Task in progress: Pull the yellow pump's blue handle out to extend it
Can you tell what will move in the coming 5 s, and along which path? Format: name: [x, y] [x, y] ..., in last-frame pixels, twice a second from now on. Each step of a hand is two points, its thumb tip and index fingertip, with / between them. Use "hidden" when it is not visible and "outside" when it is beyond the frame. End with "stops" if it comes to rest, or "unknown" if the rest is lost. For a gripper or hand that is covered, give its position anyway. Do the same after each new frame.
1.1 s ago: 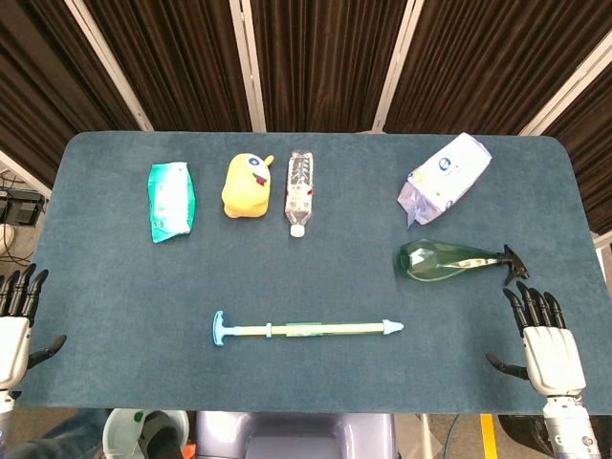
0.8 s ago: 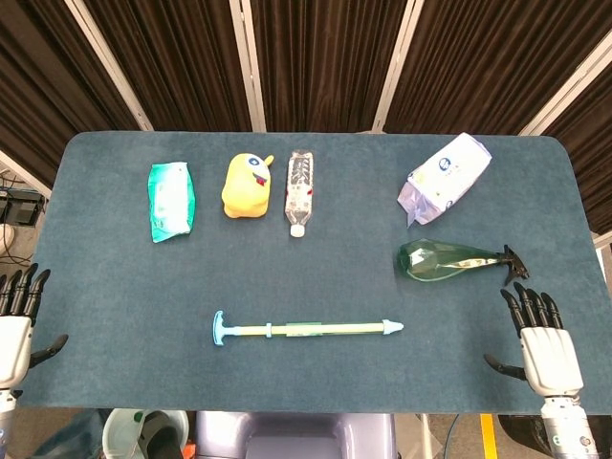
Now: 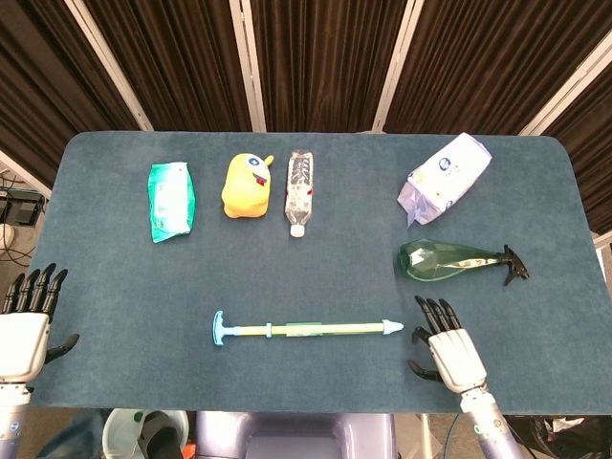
yellow pump with blue handle: [307, 329] [307, 329] [307, 329] [307, 330] [311, 318] [308, 322] [302, 317] [304, 307] [309, 303] [315, 297] [318, 291]
left robot hand: [77, 336]/[66, 271] [76, 335]/[64, 270] [76, 332]/[63, 266] [76, 331]/[63, 265] [78, 332]/[68, 267] [91, 323]/[82, 259] [172, 296]/[169, 256] [220, 301]/[222, 265] [238, 304]/[242, 275] [238, 289]/[243, 272] [234, 283]/[237, 267]
right robot hand: [409, 361]/[414, 341] [390, 352]/[392, 328] [375, 343]/[375, 319] [370, 343]/[369, 322] [370, 341]/[372, 326] [368, 342]/[371, 327] [363, 338]/[365, 321] [362, 331]/[366, 313] [365, 325]/[370, 308] [373, 320]/[378, 304] [383, 314]/[389, 298]

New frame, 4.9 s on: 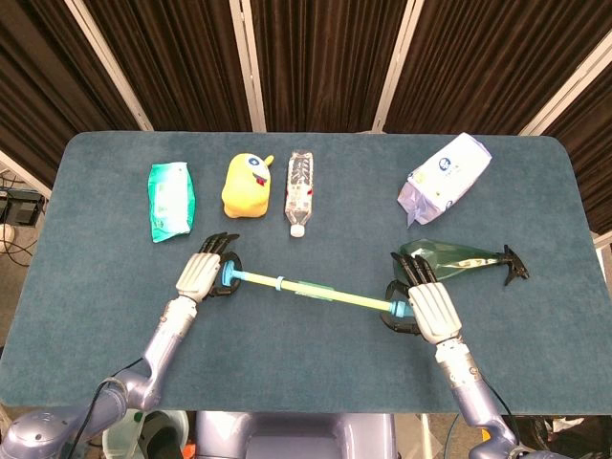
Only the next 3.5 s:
yellow pump with blue handle: [318, 292] [317, 288] [314, 289] [312, 290] [311, 291] [312, 291] [311, 292] [302, 290]
left robot hand: [236, 284]/[239, 268] [224, 280]/[227, 263] [207, 285]/[207, 269] [185, 290]/[184, 273] [175, 293]/[172, 278] [170, 293]/[167, 279] [170, 292]/[167, 272] [165, 300]/[158, 251]
right robot hand: [382, 315]/[387, 298] [388, 311]/[395, 295] [405, 309]/[414, 292] [422, 304]/[431, 288] [432, 305]/[443, 290] [439, 307]/[449, 292] [438, 316]/[446, 296] [440, 333]/[447, 282]

